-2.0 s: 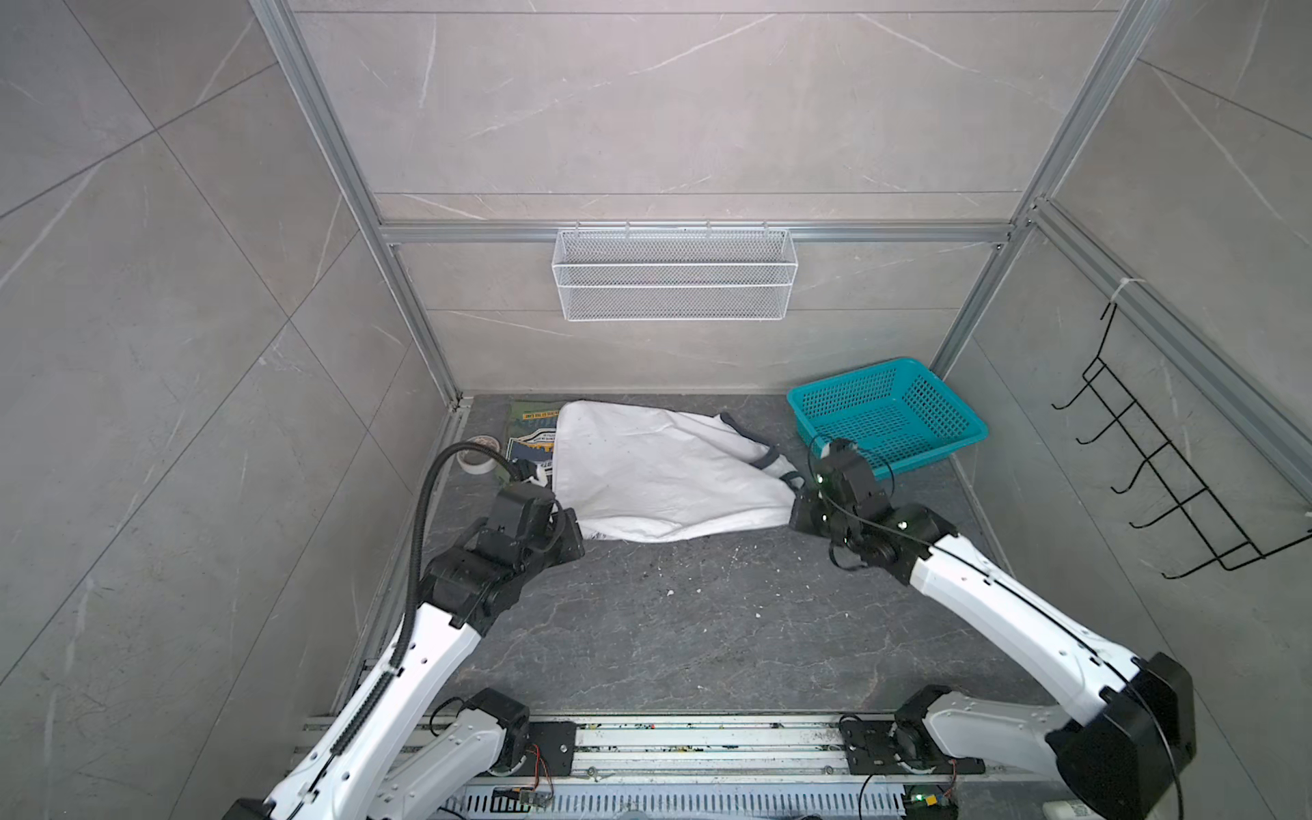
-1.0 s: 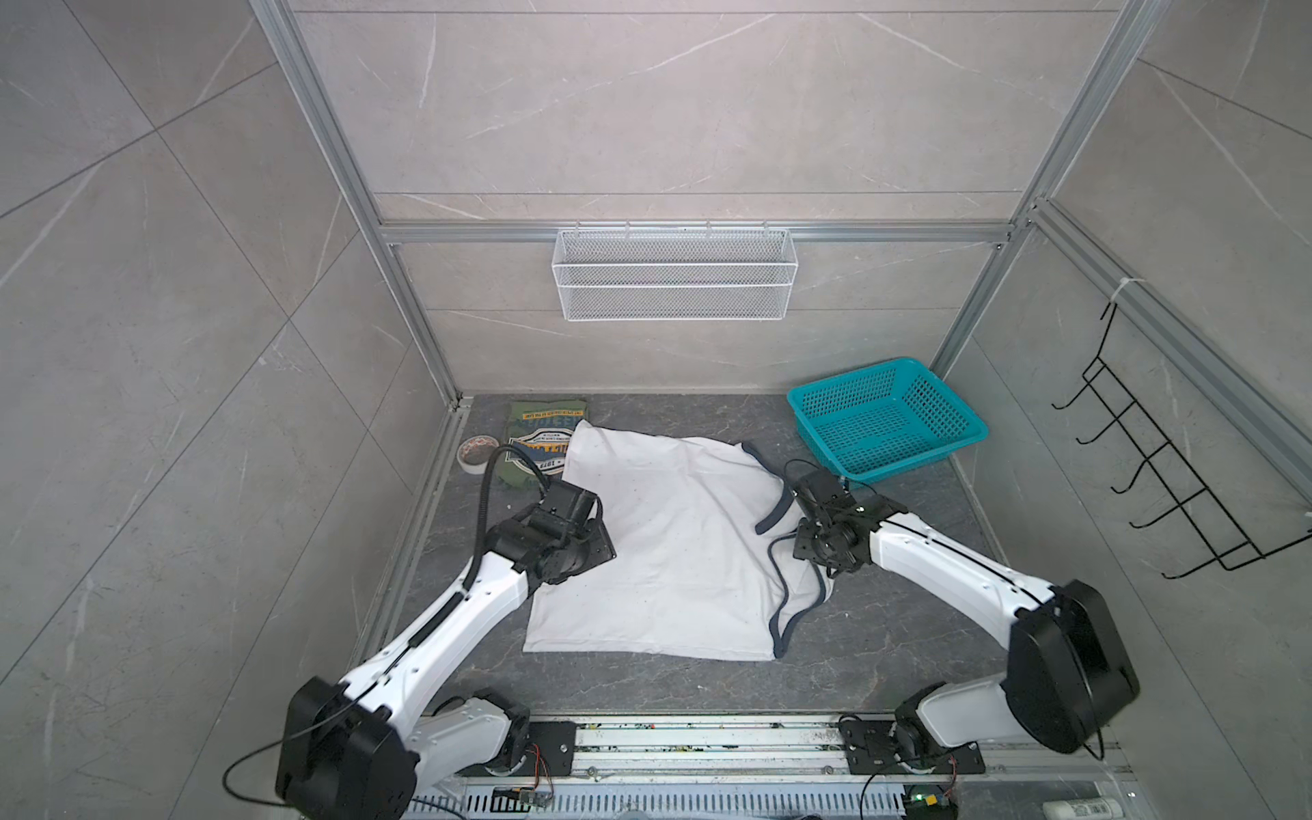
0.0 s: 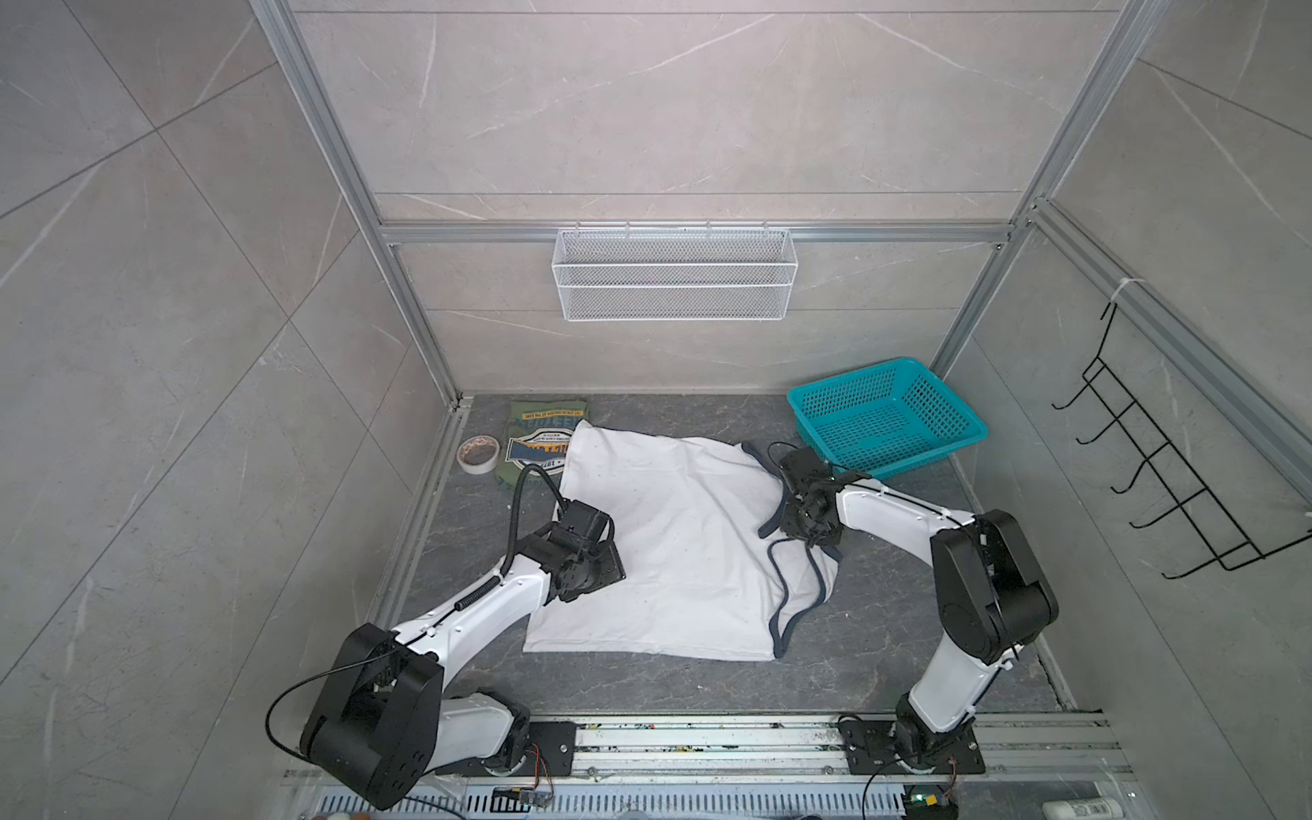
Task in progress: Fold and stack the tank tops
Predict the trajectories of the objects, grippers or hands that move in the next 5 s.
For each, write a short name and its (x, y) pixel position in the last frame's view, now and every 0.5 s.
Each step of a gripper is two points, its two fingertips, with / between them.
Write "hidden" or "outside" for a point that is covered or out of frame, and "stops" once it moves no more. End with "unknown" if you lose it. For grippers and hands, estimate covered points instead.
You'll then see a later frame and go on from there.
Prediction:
robot's right gripper: (797, 530)/(811, 534) (811, 529)/(815, 531) (848, 548)/(857, 551) (846, 561)/(860, 569) (849, 562)/(859, 567) (845, 557)/(851, 559) (847, 559)/(849, 560) (890, 575)/(891, 576) (900, 625)/(902, 628) (910, 612)/(929, 643) (843, 576)/(877, 598)

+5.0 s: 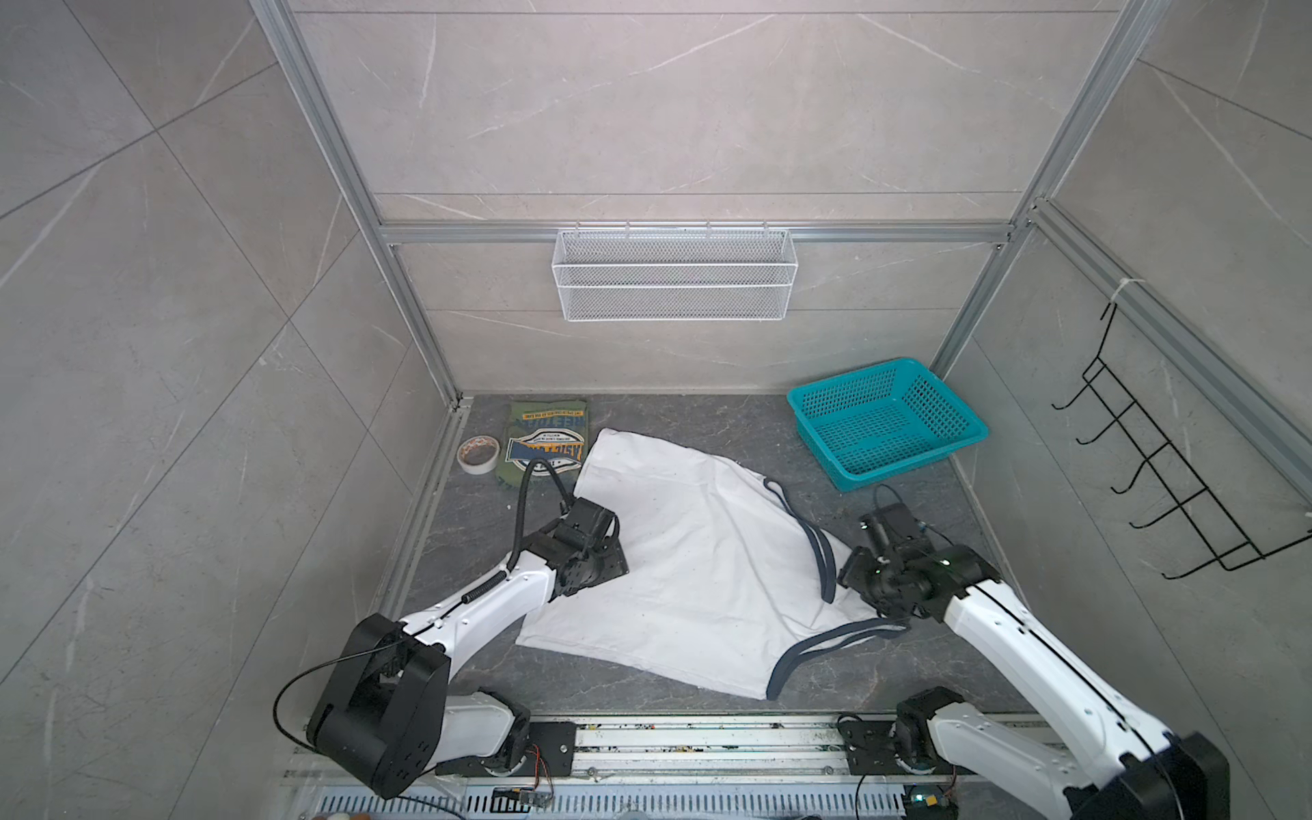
white tank top with navy trim: (683, 570) (683, 570) (678, 583) (674, 591) (673, 597) (685, 597) stops
robot's left gripper: (587, 568)/(620, 555) (606, 570)/(638, 559) (571, 595)/(603, 575) (536, 631)/(569, 607) (582, 563)/(616, 548) (584, 581)/(619, 567) (583, 583)/(618, 568) (581, 584)/(615, 568) (566, 609)/(603, 591) (579, 451)/(610, 436) (586, 444)/(610, 436)
robot's right gripper: (843, 576)/(877, 598) (818, 600)/(856, 606) (864, 563)/(887, 569) (864, 528)/(895, 536) (790, 557)/(817, 563) (827, 562)/(850, 575) (853, 559)/(878, 577) (867, 556)/(889, 576) (834, 538)/(858, 552) (828, 506)/(854, 520) (790, 502)/(814, 512)

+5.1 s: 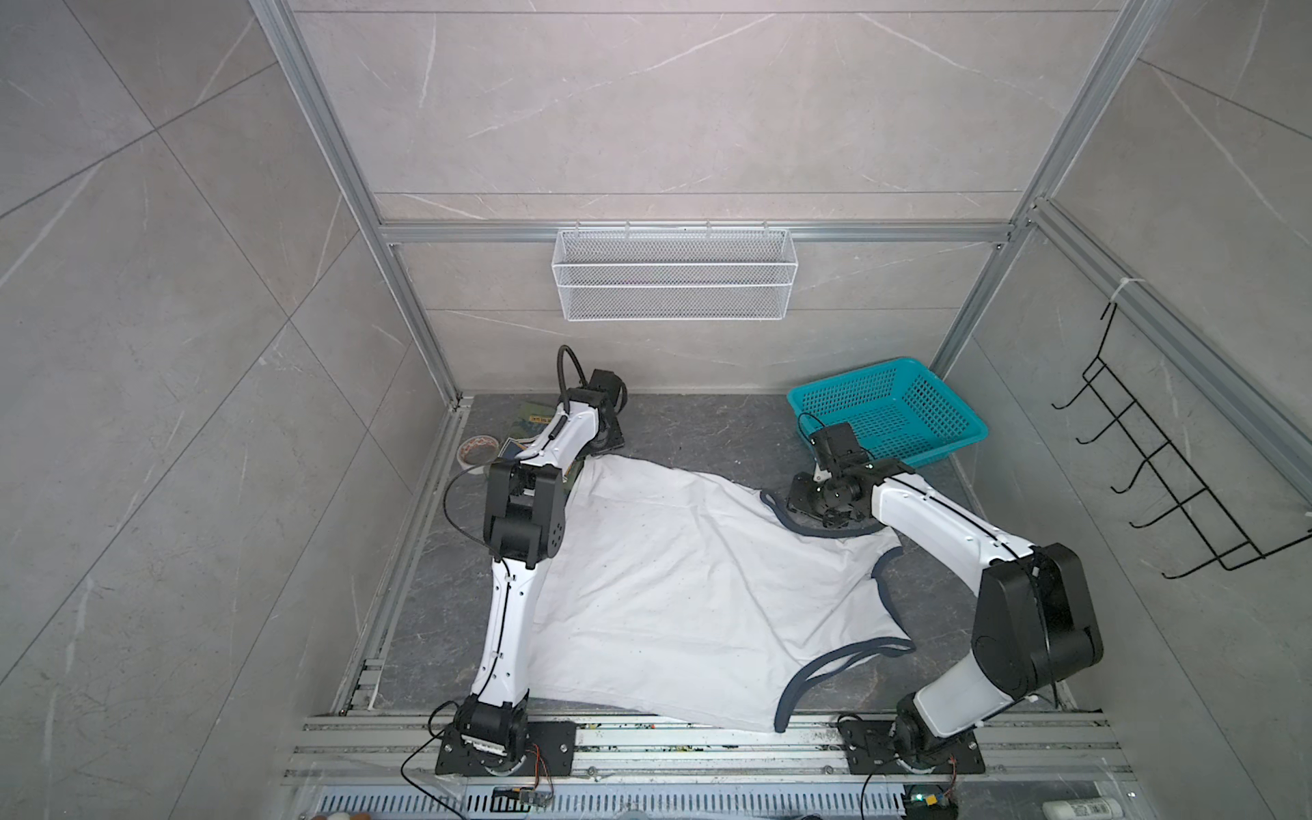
white tank top with navy trim: (693, 597) (693, 597) (693, 597) (688, 592) (680, 580) (672, 566) (672, 564) (672, 566) (655, 565) (644, 566) (644, 568)
robot's left gripper: (586, 450)/(610, 443) (593, 454)/(605, 450) (598, 458)/(598, 458) (580, 437)/(580, 436) (553, 459)/(553, 458) (523, 463)/(535, 458) (523, 461)/(550, 447) (546, 459)/(552, 456) (515, 428)/(515, 428) (522, 462)/(526, 461) (513, 464)/(518, 462)
robot's right gripper: (786, 503)/(811, 512) (774, 496)/(796, 504) (759, 492)/(780, 500) (748, 485)/(756, 488) (747, 455)/(747, 455) (736, 429)/(737, 429) (741, 431)/(741, 431) (742, 434)/(742, 434) (743, 419)/(743, 419) (713, 424)/(726, 428) (692, 452)/(703, 455)

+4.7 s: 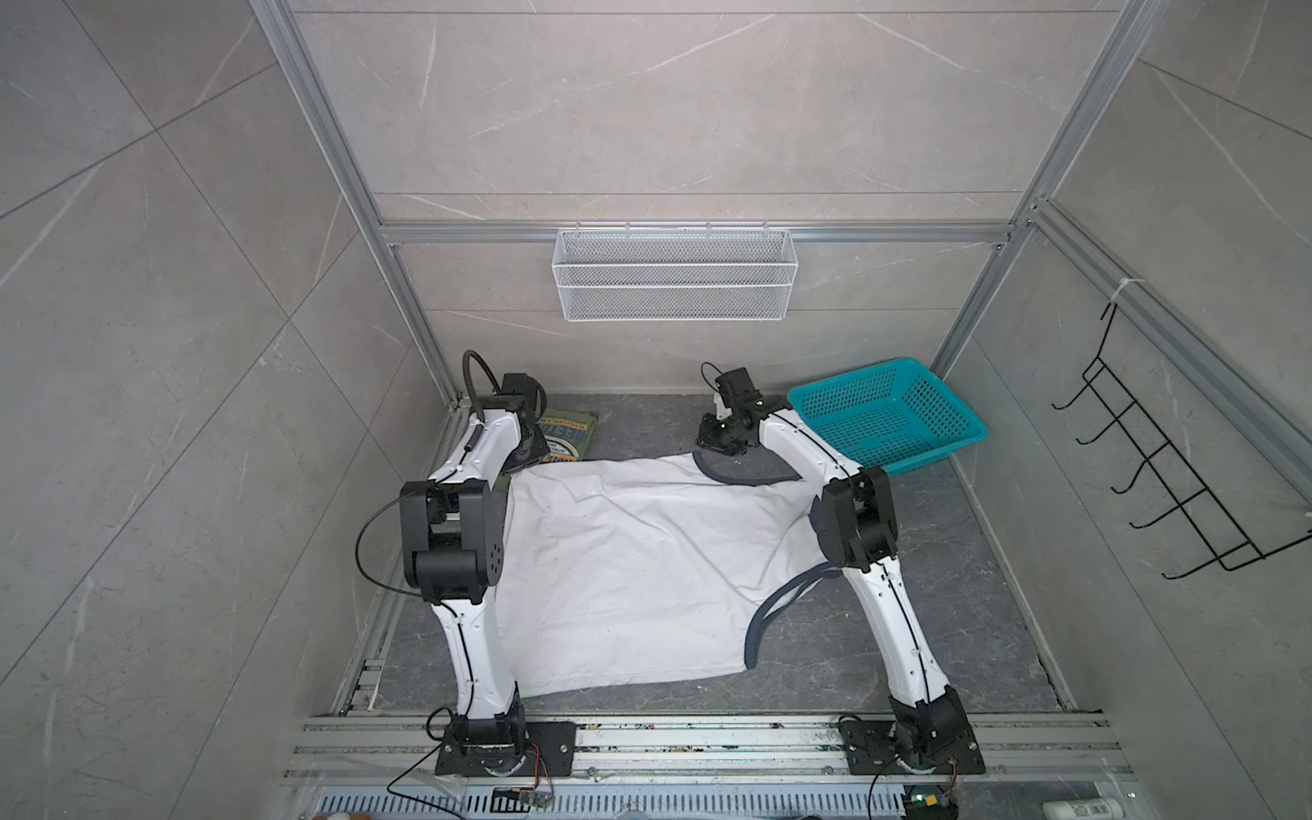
robot's left gripper: (516, 464)/(521, 461) (513, 467)/(519, 464) (511, 467)/(517, 464) (507, 467)/(512, 465) (504, 472)/(509, 469) (502, 494)/(509, 490) (522, 569)/(535, 558) (537, 529)/(548, 519) (551, 528)/(562, 520) stops
robot's right gripper: (697, 442)/(709, 445) (693, 455)/(700, 457) (687, 451)/(691, 452) (702, 438)/(703, 438) (714, 431)/(714, 431) (729, 448)/(729, 448) (762, 522)/(763, 522) stops

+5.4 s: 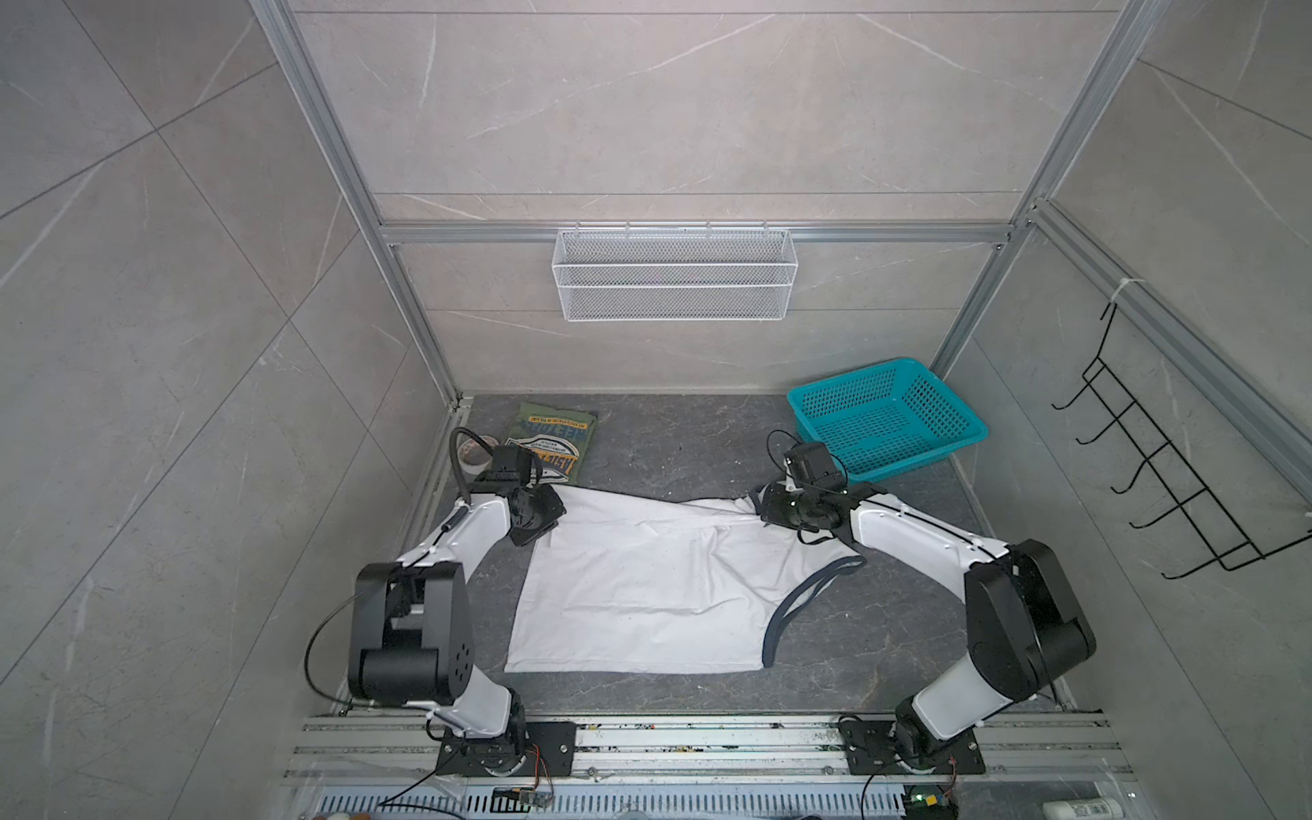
white tank top with navy trim: (658, 584) (668, 527) (681, 506) (698, 516) (715, 455) (686, 552) (667, 590) (655, 562) (649, 554) (647, 573) (646, 583)
robot's left gripper: (554, 517)/(554, 517) (477, 421)/(477, 420) (469, 421)/(469, 421) (525, 436)/(525, 435) (427, 416)/(428, 416) (443, 422)/(443, 422) (518, 480)/(518, 480) (519, 425)/(519, 425) (528, 453)/(528, 453) (499, 473)/(500, 473) (506, 531)/(506, 531)
robot's right gripper: (768, 508)/(768, 508) (799, 426)/(799, 426) (878, 388)/(878, 388) (823, 432)/(824, 432) (959, 375)/(960, 375) (906, 379)/(907, 379) (743, 470)/(743, 471) (735, 432)/(735, 432) (734, 460)/(735, 460) (734, 491)/(734, 492) (740, 519)/(750, 521)

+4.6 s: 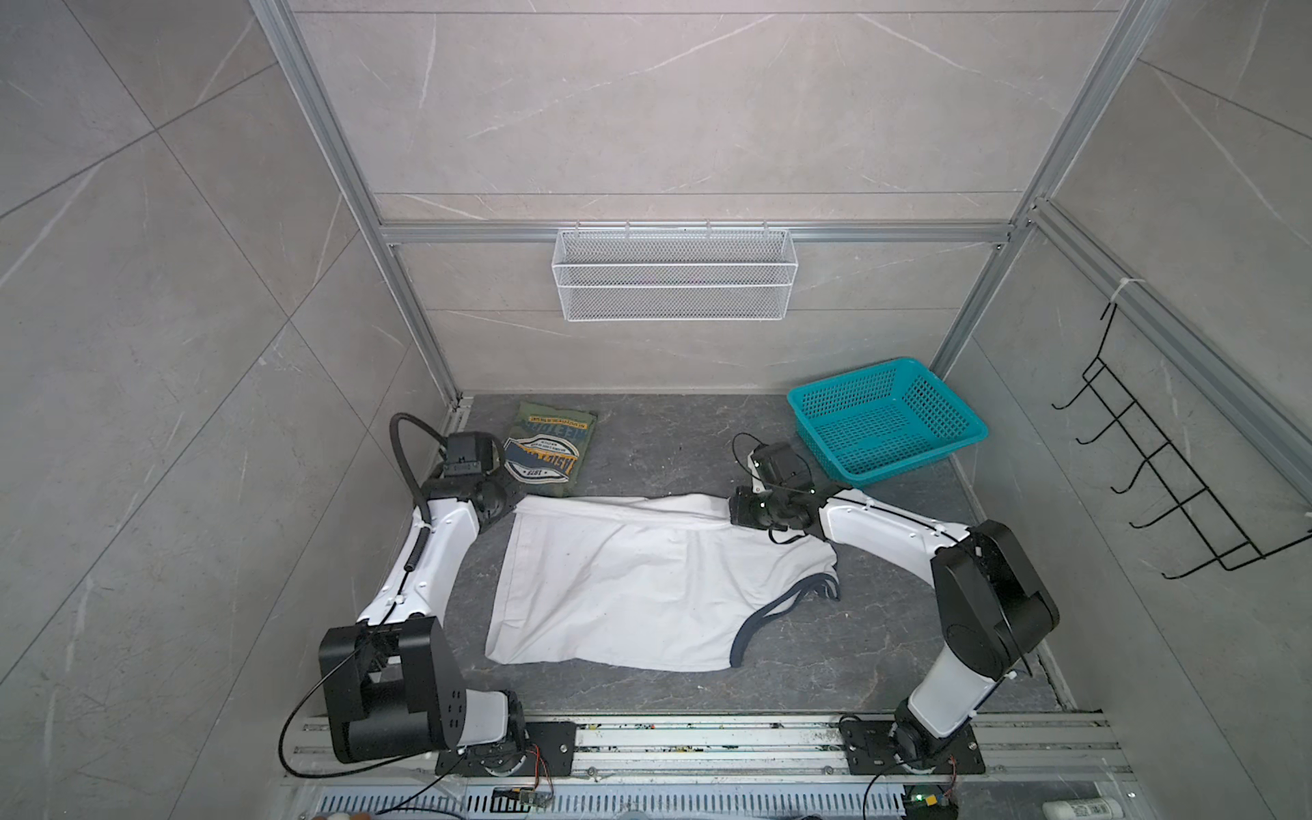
white tank top with navy trim: (646, 582) (646, 584) (643, 585) (629, 588) (628, 589) (609, 603) (612, 603) (613, 603) stops
robot's left gripper: (501, 501)/(501, 501) (506, 528)/(506, 528) (500, 518)/(500, 518) (462, 530)/(463, 530) stops
robot's right gripper: (734, 512)/(734, 512) (741, 508)/(752, 510) (750, 504)/(769, 509) (761, 506)/(788, 516) (756, 519)/(757, 519) (747, 592)/(779, 588) (780, 536)/(802, 541) (721, 550)/(747, 549) (699, 568)/(730, 560) (723, 560)/(725, 559) (769, 528)/(771, 528)

